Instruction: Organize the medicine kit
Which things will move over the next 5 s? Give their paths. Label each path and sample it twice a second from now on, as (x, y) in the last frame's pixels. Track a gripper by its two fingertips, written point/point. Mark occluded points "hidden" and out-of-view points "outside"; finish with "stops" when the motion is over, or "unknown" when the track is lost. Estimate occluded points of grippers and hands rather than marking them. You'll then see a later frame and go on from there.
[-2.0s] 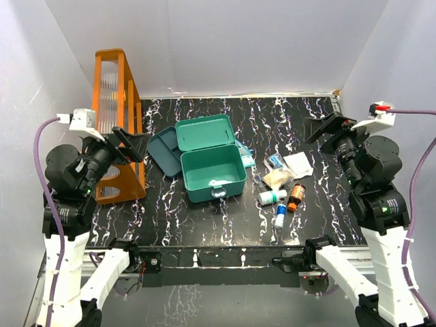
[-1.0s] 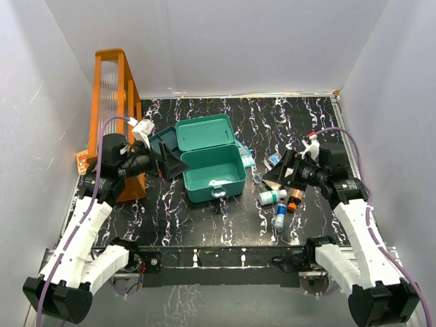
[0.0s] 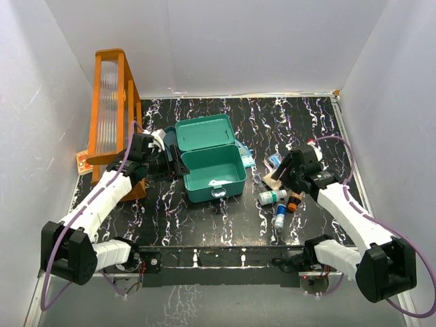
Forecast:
white bottle with green label: (272, 197) (272, 197) (273, 196) (273, 196) (272, 193) (269, 157) (249, 134) (208, 143) (199, 159) (192, 176) (192, 176)
robot's left gripper: (174, 176)/(189, 172) (173, 176)/(187, 172) (171, 174)/(186, 170) (170, 167)/(187, 164) (169, 153)/(186, 148) (169, 140)/(188, 135) (170, 132)/(189, 123) (166, 135)/(185, 127) (168, 148)/(185, 144) (167, 148)/(183, 147) (166, 147)/(182, 147)
robot's right gripper: (273, 176)/(285, 184) (267, 187)/(275, 197) (271, 191)/(278, 201) (270, 190)/(278, 202) (272, 191)/(277, 199) (267, 150)/(275, 157) (248, 128)/(258, 131) (203, 141)/(213, 140) (196, 168)/(206, 164) (195, 182)/(205, 178) (192, 175)/(204, 173)

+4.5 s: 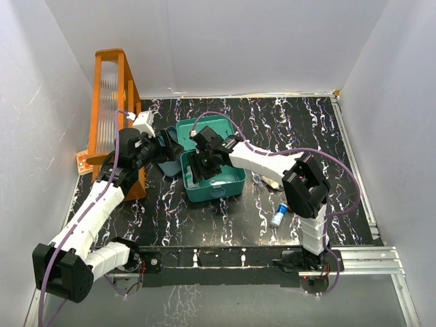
brown bottle with orange cap: (296, 197) hidden hidden (296, 197) (296, 197) (296, 197) (296, 197) (291, 195) (289, 194) (286, 197) (286, 197)
robot's left gripper: (167, 148)/(183, 147) (166, 147)/(182, 147) (167, 147)/(182, 147) (167, 137)/(182, 137) (165, 128)/(183, 128) (164, 125)/(183, 125) (163, 119)/(184, 118) (167, 119)/(187, 117) (170, 120)/(189, 119) (172, 123)/(190, 123) (172, 126)/(191, 126)
robot's right gripper: (195, 181)/(205, 178) (192, 175)/(203, 172) (192, 176)/(198, 174) (192, 173)/(201, 170) (222, 140)/(236, 141) (284, 169)/(299, 179) (294, 187)/(309, 198) (288, 188)/(300, 196) (287, 189)/(296, 195) (286, 193)/(292, 203) (291, 179)/(301, 196)

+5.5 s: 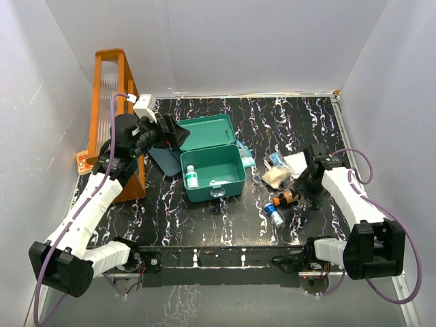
brown bottle with orange cap: (286, 198) (284, 193) (285, 184) (286, 185) (284, 184) (283, 182) (276, 166) (247, 146) (213, 158) (209, 166) (205, 173)
bag of beige gloves: (276, 176) (274, 174) (272, 164) (272, 162) stops
small clear bag of blue wipes: (275, 161) (275, 158) (275, 150) (275, 148) (275, 147) (275, 146) (275, 146) (275, 146) hidden hidden (275, 146)
robot's left gripper: (170, 130)/(189, 131) (167, 130)/(187, 132) (166, 129)/(186, 132) (166, 129)/(187, 132) (167, 130)/(188, 132) (167, 133)/(187, 133) (166, 136)/(186, 134) (169, 140)/(188, 137) (164, 145)/(182, 141) (167, 147)/(184, 144) (167, 147)/(185, 146)
robot's right gripper: (295, 197)/(309, 208) (282, 196)/(306, 204) (277, 183)/(301, 185) (273, 189)/(293, 191) (277, 189)/(291, 192) (277, 184)/(290, 186) (277, 174)/(287, 176) (240, 134)/(250, 136) (204, 166)/(214, 165) (203, 177)/(212, 176) (201, 176)/(210, 175)

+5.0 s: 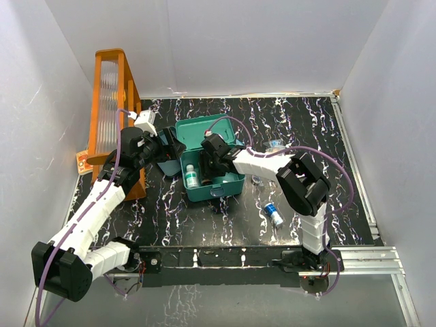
light blue cotton swab pouch: (238, 149) (238, 149) (237, 149) (237, 149) (237, 149) (237, 148) (240, 148) (246, 150) (247, 150) (248, 146) (249, 135)
robot's left gripper: (167, 147)/(185, 146) (167, 148)/(186, 146) (164, 138)/(184, 137) (165, 118)/(188, 117) (173, 113)/(195, 114) (173, 112)/(195, 113) (175, 117)/(196, 118) (175, 124)/(194, 123) (172, 129)/(191, 128) (172, 131)/(191, 132) (183, 136)/(200, 135)
robot's right gripper: (201, 176)/(209, 176) (196, 176)/(208, 175) (197, 161)/(212, 160) (248, 119)/(262, 125) (240, 143)/(252, 145) (239, 149)/(249, 149) (248, 149)/(253, 150) (250, 142)/(262, 146) (249, 142)/(261, 147) (256, 141)/(261, 142) (262, 125)/(265, 126)

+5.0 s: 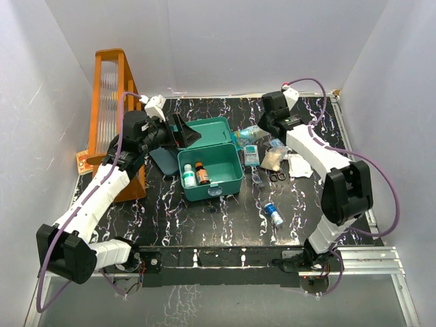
light blue cotton swab pouch: (249, 135) (243, 134) (238, 139) (236, 140) (233, 142) (219, 144) (207, 146) (211, 153) (215, 160) (216, 166) (219, 168)
robot's left gripper: (184, 136)/(201, 135) (206, 142)/(223, 142) (217, 139)/(234, 146) (222, 140)/(235, 147) (226, 144)/(236, 150) (227, 151)/(230, 153) (200, 149)/(203, 150) (208, 157)/(211, 158) (216, 160)/(218, 161) (215, 163)/(219, 164) (217, 168)/(221, 170)
robot's right gripper: (263, 122)/(266, 124) (257, 119)/(259, 121) (246, 130)/(248, 132) (240, 131)/(242, 134) (238, 132)/(240, 134) (237, 127)/(248, 139) (246, 128)/(260, 138) (261, 149)/(276, 160) (270, 161)/(286, 170) (273, 162)/(290, 171) (274, 164)/(291, 172)

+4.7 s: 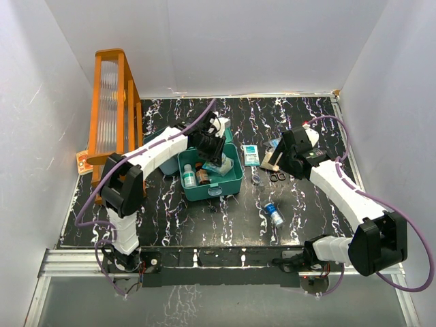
light blue cotton swab pouch: (219, 166) (219, 171) (224, 170) (225, 168) (228, 166) (226, 167) (220, 168) (217, 168) (220, 168) stops
robot's left gripper: (217, 164)/(221, 165) (217, 171)/(221, 173) (221, 168)/(226, 172) (217, 160)/(223, 165) (222, 165)/(223, 166) (222, 174)/(223, 175) (216, 163)/(225, 170) (202, 147)/(219, 156) (209, 158)/(217, 160) (217, 170)/(221, 171) (217, 172)/(222, 175)

